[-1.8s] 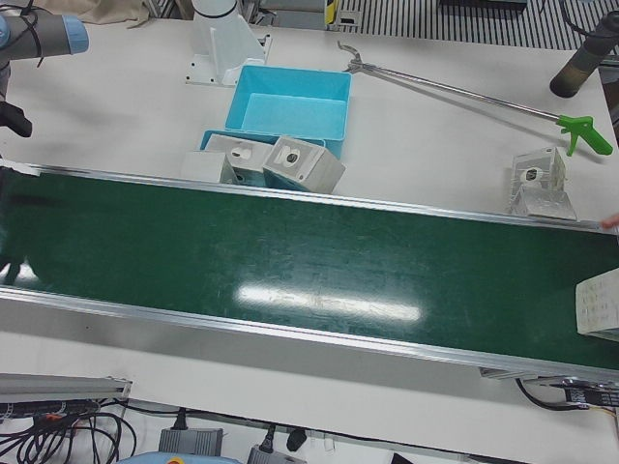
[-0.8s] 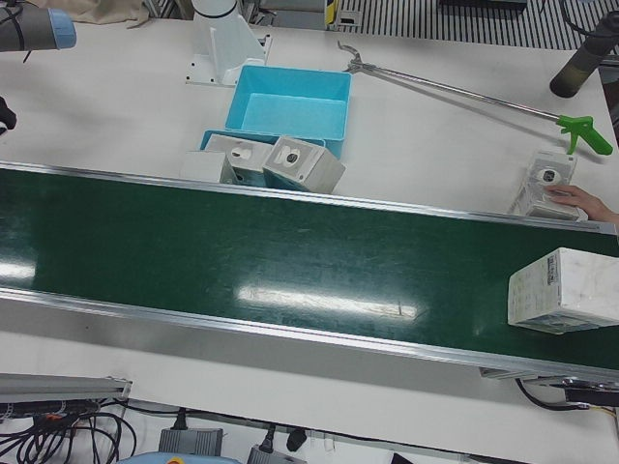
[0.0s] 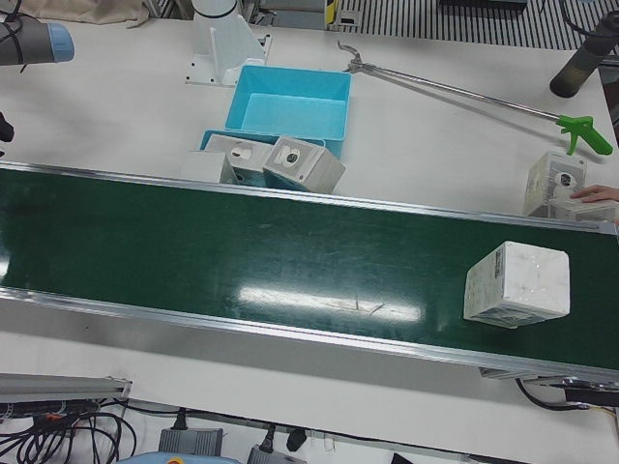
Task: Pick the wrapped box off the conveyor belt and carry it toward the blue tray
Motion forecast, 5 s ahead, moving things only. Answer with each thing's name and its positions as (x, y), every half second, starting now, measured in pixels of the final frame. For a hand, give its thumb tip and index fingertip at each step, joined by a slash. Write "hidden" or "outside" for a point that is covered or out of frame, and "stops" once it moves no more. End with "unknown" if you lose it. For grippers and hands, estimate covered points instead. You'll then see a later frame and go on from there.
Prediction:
white plastic-wrapped box: (517, 284) (486, 281) (454, 277) (419, 272) (383, 268) (345, 264) (308, 260) (274, 256) (240, 252) (208, 248) (178, 244)
white wrapped camera box: (304, 166) (304, 166) (304, 166) (304, 166) (304, 166) (304, 166) (304, 166) (299, 168) (295, 169) (279, 167) (257, 164)
white wrapped camera box: (555, 187) (555, 187) (563, 191) (582, 200) (593, 206) hidden hidden hidden hidden hidden hidden
metal reacher tool with green handle: (478, 99) (478, 99) (478, 99) (478, 99) (477, 98) (475, 97) (474, 98) (470, 125) (466, 152) (457, 166) (447, 172)
human hand: (582, 200)/(570, 196) outside outside outside (593, 184)/(585, 171) (585, 163)/(571, 154) (578, 143)/(558, 139) (588, 148)/(573, 153) (598, 153)/(588, 168) (598, 166)/(588, 180) (591, 184)/(580, 191)

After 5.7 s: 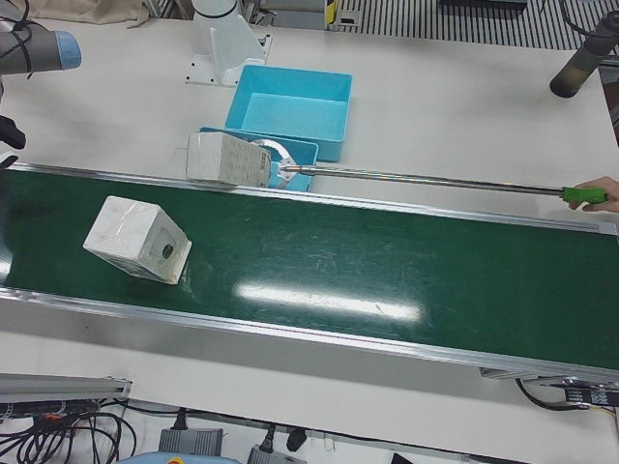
white plastic-wrapped box: (137, 240) (109, 236) (80, 233) (57, 230) (41, 228) (28, 227) (15, 226) (14, 207) (38, 181) (91, 150) (143, 119)
white wrapped camera box: (228, 160) (246, 137) (263, 114) (274, 101) (274, 101) (274, 100) stops
white wrapped camera box: (194, 169) (194, 169) (194, 169) (201, 147) (217, 95) (245, 79) (290, 113) (292, 112) (283, 108) (272, 107) (260, 107)
metal reacher tool with green handle: (433, 181) (420, 183) (406, 185) (403, 167) (414, 124) (423, 108) (429, 127) (440, 126) (447, 122) (449, 119) (450, 117)
five-fingered robot hand: (21, 145)/(16, 158) (19, 147)/(14, 163) (18, 149)/(12, 168) (17, 151)/(11, 171) (17, 152)/(13, 172) (18, 153)/(16, 173) (19, 154)/(18, 175) outside outside outside outside
human hand: (583, 208)/(570, 205) (573, 207)/(556, 206) (563, 207)/(542, 206) (561, 199)/(539, 200) (570, 181)/(553, 183) (578, 170)/(563, 173) (588, 168)/(570, 172) (605, 165)/(589, 176) (614, 160)/(599, 175) (611, 156)/(597, 165) (608, 151)/(594, 156)

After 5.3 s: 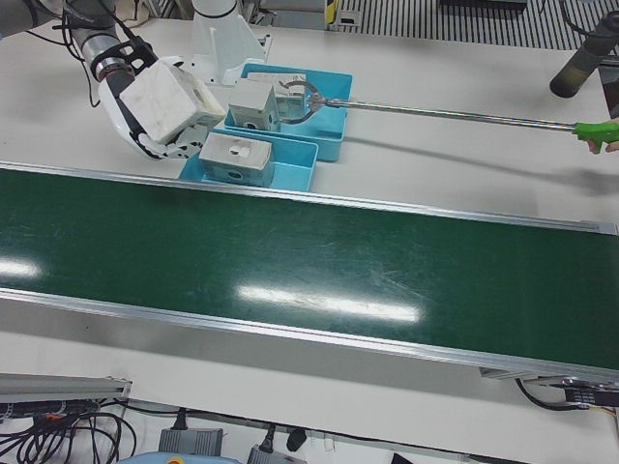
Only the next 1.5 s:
white plastic-wrapped box: (171, 102) (216, 106) (257, 122) (279, 141)
metal reacher tool with green handle: (451, 115) (474, 101) (486, 93) (484, 93)
five-fingered robot hand: (181, 60)/(204, 136) (215, 70)/(247, 141) (243, 67)/(278, 144) (253, 55)/(286, 146)

